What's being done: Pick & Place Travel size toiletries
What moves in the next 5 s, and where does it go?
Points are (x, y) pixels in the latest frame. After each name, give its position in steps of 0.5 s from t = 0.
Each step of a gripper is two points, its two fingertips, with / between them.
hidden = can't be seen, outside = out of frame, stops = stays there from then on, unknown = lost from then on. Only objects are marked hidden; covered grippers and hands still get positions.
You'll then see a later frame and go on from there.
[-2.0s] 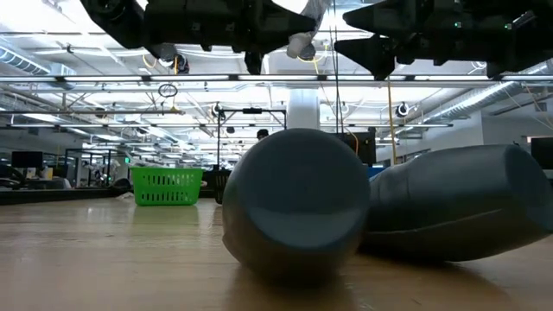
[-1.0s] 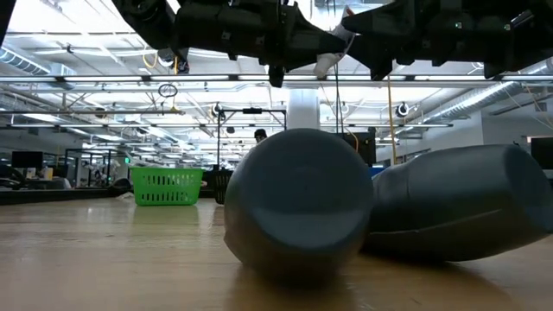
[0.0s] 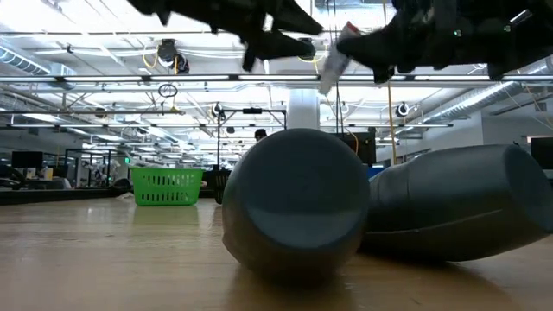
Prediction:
white and red toothpaste tube: (338, 57) (355, 108) (365, 138) hidden hidden hidden hidden hidden hidden hidden hidden
dark gray toiletry bottle: (455, 203) (455, 203) (455, 203) (455, 203) (455, 203) (455, 203) (440, 201) (415, 198) (433, 205) (468, 207) (512, 199)
dark gray toiletry bottle: (296, 206) (297, 206) (298, 206) (297, 206) (296, 206) (296, 206) (303, 206) (314, 206) stops
robot's left gripper: (311, 50)/(321, 32) (236, 56)/(249, 40) (219, 87)/(233, 75) (220, 88)/(234, 74) (219, 89)/(234, 74) (217, 93)/(232, 80) (212, 100)/(228, 85) (211, 100)/(227, 85) (212, 108)/(229, 94) (221, 108)/(237, 92) (222, 107)/(238, 91)
robot's right gripper: (345, 43)/(344, 43) (368, 97)/(368, 97) (367, 137)/(367, 137) (364, 136)/(369, 138) (359, 56)/(350, 72) outside/(378, 20) outside/(399, 74) (446, 31)/(396, 82) (411, 116)/(384, 123) (436, 141)/(388, 150) (480, 130)/(418, 146)

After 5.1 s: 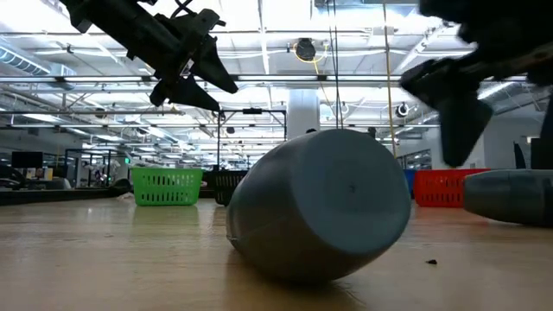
dark gray toiletry bottle: (520, 197) (528, 198) (529, 198) (467, 128) (389, 41) (385, 35) (380, 30) (376, 24) (291, 64) (264, 142) (254, 162)
robot's left gripper: (222, 107)/(238, 91) (222, 107)/(238, 91) (222, 107)/(238, 91) (235, 117)/(250, 98) (294, 51)/(291, 21) outside outside outside (299, 41)/(309, 37) (268, 127)/(278, 122) (259, 148)/(270, 140)
robot's right gripper: (511, 121)/(441, 140) (543, 135)/(504, 140) outside/(534, 217) (541, 166)/(508, 177) (375, 35)/(370, 51) (360, 8)/(357, 26) outside/(355, 18) outside/(355, 20) (379, 48)/(372, 69) (383, 43)/(375, 64) (383, 43)/(375, 64)

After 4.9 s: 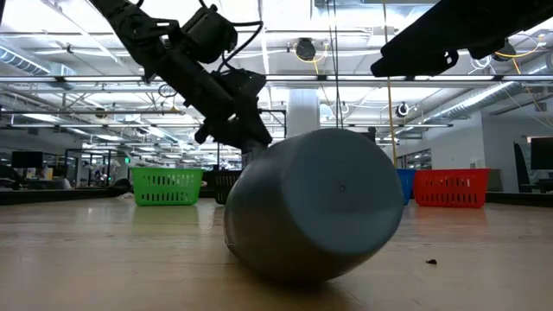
dark gray toiletry bottle: (314, 206) (314, 206) (314, 206) (329, 203) (345, 201) (355, 200) (346, 200) (347, 200) (348, 180) (345, 91) (325, 51)
robot's left gripper: (259, 148)/(270, 141) (254, 149)/(277, 136) (278, 72)/(284, 46) (199, 89)/outside (302, 250)/(245, 202) (366, 150)/(376, 138) outside outside (225, 7)/outside (227, 15)/(231, 1) (292, 38)/(302, 19)
robot's right gripper: (383, 43)/(375, 64) (383, 43)/(375, 64) outside/(374, 34) outside/(376, 21) outside/(372, 21) outside/(378, 34) (380, 96)/(363, 107) (377, 177)/(354, 177) (375, 192)/(356, 190) (356, 81)/(344, 92) (329, 58)/(330, 59)

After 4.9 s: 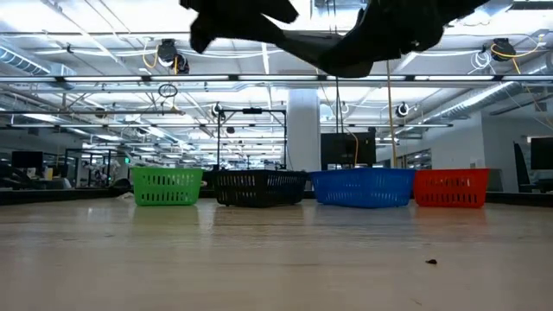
dark gray toiletry bottle: (324, 52) (328, 43) (326, 33) (324, 23) (322, 20) (321, 26) (286, 60) (250, 106) (254, 147) hidden hidden
robot's left gripper: (286, 35)/(296, 17) (290, 63)/(307, 40) (310, 35)/outside (312, 32)/outside (316, 25)/outside (317, 23)/(326, 3) (274, 53)/(284, 45) (237, 107)/(245, 111) (247, 141)/(255, 143) (241, 143)/(262, 148) (228, 57)/(240, 41)
robot's right gripper: (329, 55)/(330, 58) (334, 53)/(336, 51) (336, 39)/(338, 39) (331, 25)/(334, 26) (332, 24)/(334, 24) (332, 26)/(335, 26) (342, 25)/(346, 42) (357, 26)/(357, 47) (357, 26)/(357, 46) (357, 26)/(357, 46) outside

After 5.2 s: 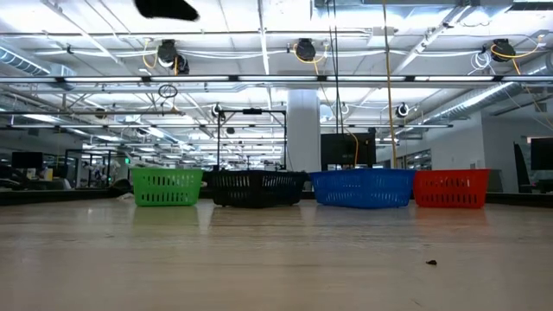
robot's left gripper: (206, 19)/outside (164, 28)/outside (142, 75)/(105, 46) (130, 66)/(86, 35) (125, 64)/(79, 33) (126, 63)/(78, 31) (127, 63)/(79, 35) (131, 80)/(94, 55) stops
robot's right gripper: outside outside outside/(488, 9) outside outside/(485, 30) (475, 45)/(440, 78) (475, 49)/(438, 83) (470, 53)/(435, 85) (465, 71)/(432, 98) (449, 80)/(427, 105) (450, 67)/(426, 94)

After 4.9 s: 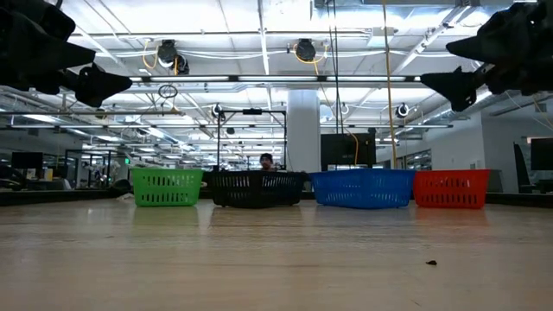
robot's right gripper: (450, 67)/(426, 95) (451, 82)/(428, 105) stops

